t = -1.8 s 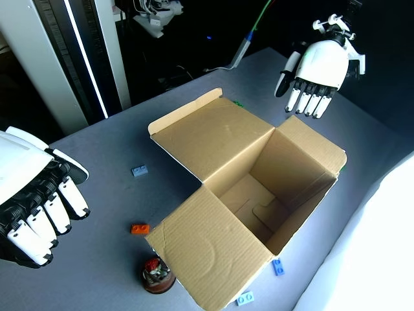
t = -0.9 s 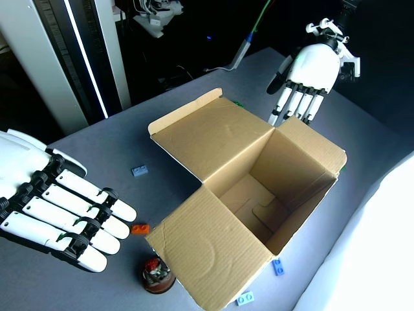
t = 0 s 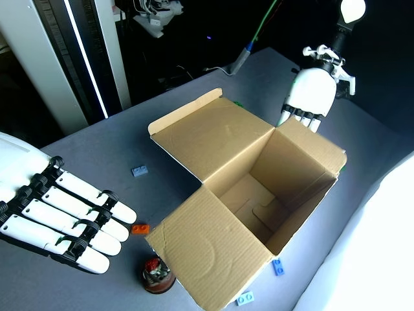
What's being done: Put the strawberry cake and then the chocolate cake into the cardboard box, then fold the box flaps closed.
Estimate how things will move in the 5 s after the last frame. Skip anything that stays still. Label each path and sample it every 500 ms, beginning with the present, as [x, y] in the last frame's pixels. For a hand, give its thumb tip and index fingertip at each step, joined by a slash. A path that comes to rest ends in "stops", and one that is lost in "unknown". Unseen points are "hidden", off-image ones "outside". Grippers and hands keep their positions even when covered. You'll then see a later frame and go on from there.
right robot hand: [277, 111]/[278, 130] [278, 121]/[282, 142] [282, 131]/[287, 152] [283, 137]/[286, 157] [281, 140]/[282, 158] [279, 141]/[279, 157] [277, 142]/[276, 156] [289, 138]/[287, 151] [310, 134]/[311, 149] [331, 133]/[335, 146] [353, 132]/[358, 141]

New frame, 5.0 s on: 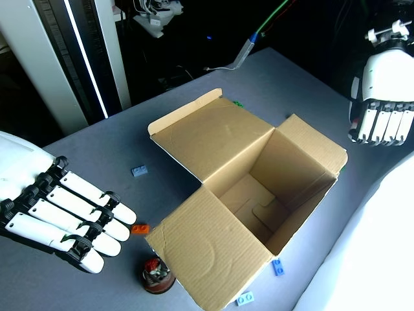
cream strawberry cake with red stripes: [367, 126] [358, 117] [344, 112] [315, 122] [293, 130] [303, 129] [294, 149] [255, 189] [258, 208] [260, 204] [259, 200]
left robot hand: [74, 185]/[134, 220] [79, 183]/[134, 224] [83, 184]/[132, 234] [85, 200]/[125, 269] [87, 215]/[118, 299] [89, 228]/[118, 310] [93, 227]/[126, 310] [96, 223]/[129, 308] [110, 239]/[156, 310] [142, 242]/[171, 306] [153, 245]/[181, 304]
right robot hand: [353, 132]/[358, 141] [340, 118]/[342, 130] [324, 109]/[322, 123] [293, 118]/[285, 134] [269, 125]/[256, 144] [275, 125]/[263, 147] [270, 133]/[259, 166] [260, 145]/[250, 194] [277, 137]/[289, 194] [294, 112]/[324, 166] [304, 93]/[335, 144]

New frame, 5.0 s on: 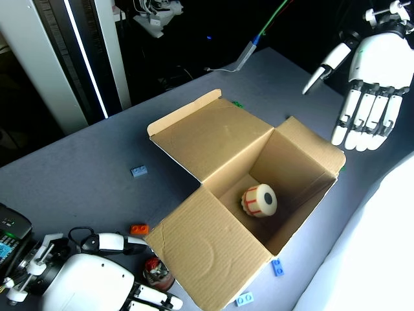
brown chocolate cake with berry: [158, 274] [158, 274] [160, 272] [144, 272] [127, 272] [119, 273] hidden hidden hidden hidden hidden
left robot hand: [153, 245]/[181, 304] [157, 250]/[193, 303] [155, 250]/[196, 300] [139, 255]/[174, 300] [122, 259]/[152, 301] [115, 258]/[145, 295] [181, 218]/[209, 241] [251, 178]/[275, 187] [264, 177]/[287, 182] [276, 175]/[298, 176] [246, 182]/[274, 201]
right robot hand: [304, 93]/[335, 144] [302, 100]/[327, 143] [283, 95]/[300, 130] [279, 95]/[297, 128] [275, 96]/[293, 126] [276, 98]/[294, 127] [277, 98]/[296, 128] [277, 98]/[296, 128] [277, 98]/[296, 128] [276, 98]/[296, 128] [282, 97]/[303, 129]

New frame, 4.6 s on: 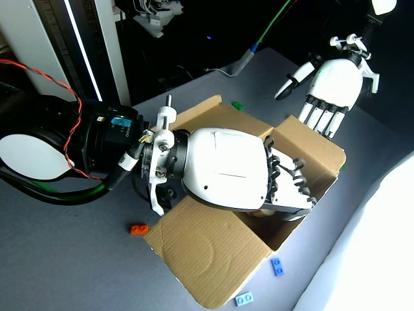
cardboard box with flaps: [245, 196] [245, 196] [246, 196] [246, 196] [246, 196] [243, 197] [243, 197] [244, 194] [246, 184] [246, 184] [257, 192]
left robot hand: [278, 175]/[301, 175] [238, 184]/[267, 207] [197, 192]/[234, 240] [157, 201]/[201, 272] [123, 226]/[151, 299] [121, 228]/[147, 286] [150, 225]/[175, 277] [172, 208]/[208, 282] [196, 183]/[245, 243] [215, 176]/[248, 206] [217, 178]/[250, 196]
right robot hand: [276, 98]/[296, 128] [283, 97]/[305, 130] [290, 96]/[314, 131] [298, 95]/[323, 132] [295, 90]/[321, 130] [280, 95]/[298, 140] [267, 109]/[282, 158] [262, 118]/[276, 166] [268, 117]/[285, 165] [297, 116]/[322, 161] [310, 115]/[338, 159]

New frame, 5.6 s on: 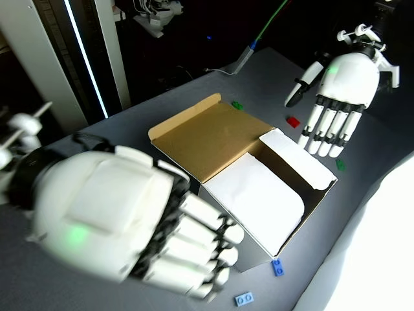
cardboard box with flaps: [246, 184] [246, 184] [246, 181] [249, 174] [268, 190] [267, 199] stops
left robot hand: [189, 180]/[241, 236] [102, 205]/[132, 287] [72, 210]/[96, 291] [70, 210]/[95, 292] [73, 209]/[99, 291] [72, 210]/[99, 292] [73, 209]/[99, 291] [76, 206]/[103, 286] [81, 196]/[104, 267] [87, 185]/[96, 238] [94, 174]/[89, 210]
right robot hand: [287, 106]/[300, 147] [261, 99]/[271, 132] [238, 89]/[245, 118] [232, 69]/[238, 106] [244, 73]/[248, 117] [258, 101]/[274, 152] [262, 120]/[283, 172] [269, 120]/[294, 172] [281, 111]/[308, 158] [276, 91]/[296, 128] [270, 71]/[284, 98]

